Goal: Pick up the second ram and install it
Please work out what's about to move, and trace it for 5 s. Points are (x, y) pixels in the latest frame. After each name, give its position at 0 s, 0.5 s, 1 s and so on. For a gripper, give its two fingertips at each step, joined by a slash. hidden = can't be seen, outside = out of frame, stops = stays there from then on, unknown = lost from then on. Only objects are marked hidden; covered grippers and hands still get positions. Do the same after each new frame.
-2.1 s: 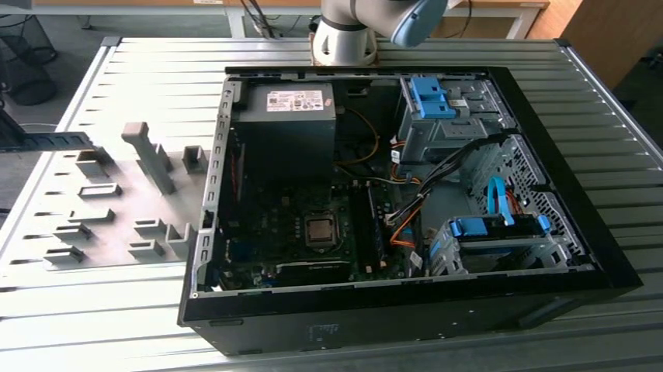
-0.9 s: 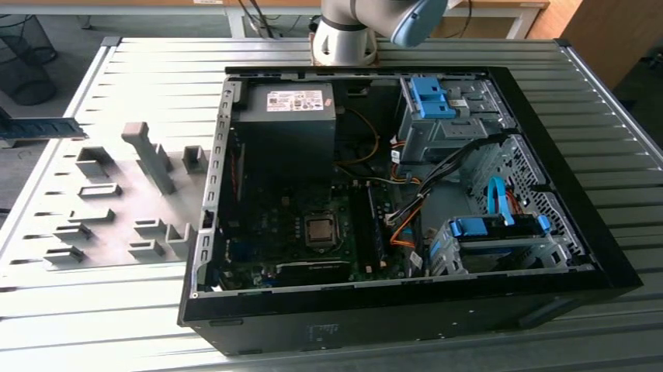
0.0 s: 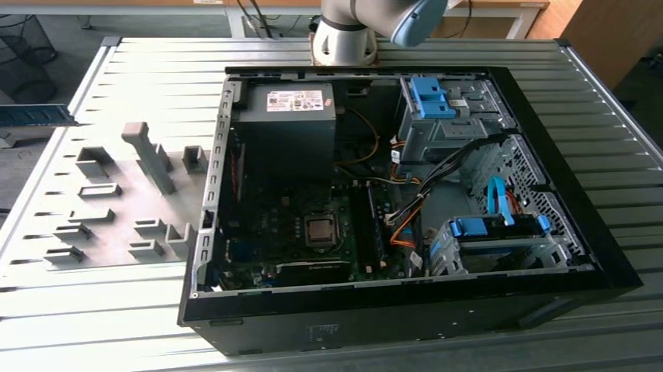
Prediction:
blue RAM stick: (0, 116) (0, 111) (0, 110) (0, 110) (3, 110) (5, 110) (8, 110) (11, 110) (15, 110) (19, 110) (23, 110)
gripper: outside outside outside outside outside (4, 120)/(2, 123) (9, 120)/(7, 123) (13, 120)/(12, 123) (17, 120)/(15, 123) (20, 120)/(18, 123) (23, 120)/(22, 123)

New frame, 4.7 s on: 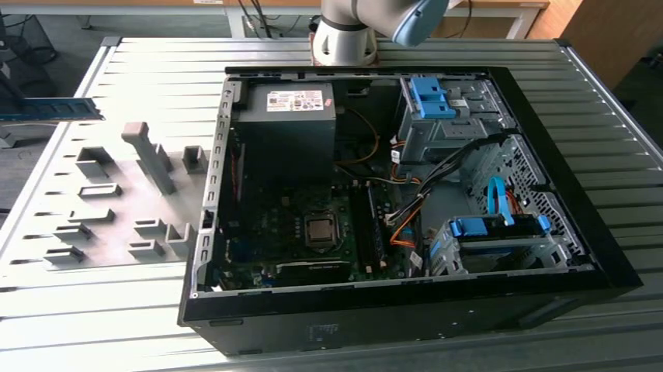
blue RAM stick: (21, 110) (25, 110) (29, 110) (34, 110) (42, 109) (50, 109) (57, 109) (65, 109) (73, 109) (80, 108) (86, 107)
gripper: (21, 120)/(19, 123) (25, 120)/(23, 123) (31, 120)/(29, 122) (36, 119)/(34, 122) (43, 119)/(41, 122) (52, 119)/(50, 122) (59, 119)/(58, 122) (67, 118)/(66, 121) (74, 118)/(73, 121) (81, 118)/(80, 121) (88, 118)/(87, 121)

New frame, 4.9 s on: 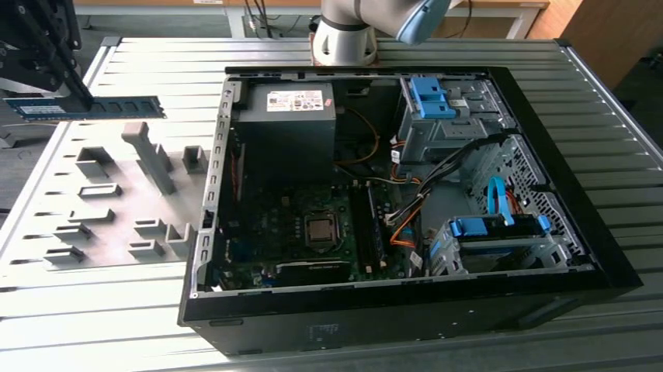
blue RAM stick: (85, 107) (92, 107) (99, 107) (105, 107) (111, 107) (117, 107) (122, 107) (127, 107) (133, 106) (138, 106) (143, 106)
gripper: (86, 118)/(85, 121) (93, 118)/(92, 121) (99, 118)/(98, 120) (105, 117)/(104, 120) (111, 117)/(110, 120) (117, 117)/(116, 120) (123, 117)/(122, 120) (128, 117)/(127, 119) (133, 116)/(132, 119) (138, 116)/(137, 119) (143, 116)/(142, 119)

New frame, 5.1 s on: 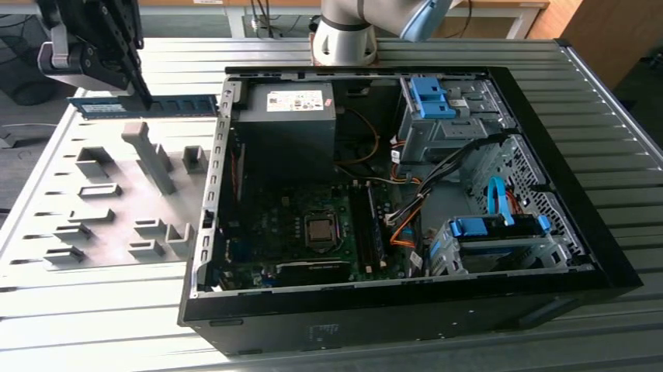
blue RAM stick: (144, 106) (149, 106) (155, 106) (160, 106) (165, 105) (170, 105) (175, 105) (180, 105) (184, 105) (190, 105) (195, 105)
gripper: (144, 116)/(143, 119) (149, 116)/(148, 119) (154, 116)/(153, 119) (159, 116)/(158, 118) (164, 116)/(163, 118) (169, 115)/(168, 118) (173, 115)/(172, 118) (178, 115)/(177, 118) (183, 115)/(182, 118) (188, 115)/(187, 117) (192, 115)/(192, 117)

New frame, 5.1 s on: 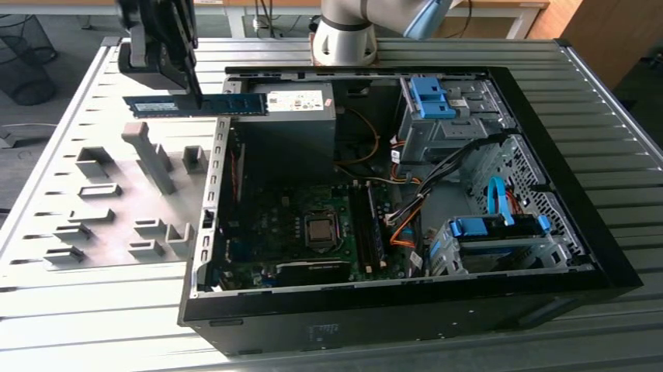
blue RAM stick: (196, 105) (200, 105) (205, 105) (209, 105) (214, 104) (220, 104) (225, 104) (229, 104) (234, 104) (240, 104) (245, 104)
gripper: (193, 115)/(193, 117) (197, 114)/(197, 117) (201, 114)/(201, 117) (206, 114)/(206, 117) (211, 114)/(210, 117) (216, 114)/(215, 117) (220, 114)/(220, 116) (224, 113)/(224, 116) (229, 113)/(229, 116) (235, 113)/(235, 116) (241, 113)/(241, 116)

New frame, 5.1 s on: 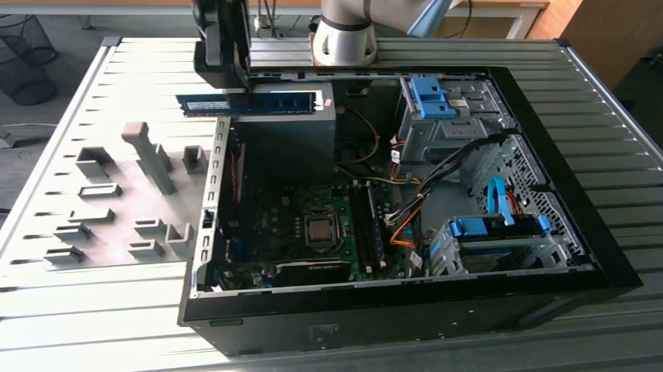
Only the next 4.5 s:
blue RAM stick: (247, 104) (253, 104) (259, 104) (266, 104) (272, 103) (284, 103) (296, 103) (308, 102) (318, 102) (328, 102)
gripper: (242, 113)/(242, 116) (248, 113)/(248, 116) (253, 113)/(253, 115) (259, 112)/(259, 115) (268, 112)/(268, 115) (281, 112)/(281, 114) (292, 111)/(292, 114) (302, 111)/(302, 114) (312, 111)/(312, 113) (321, 110)/(321, 113)

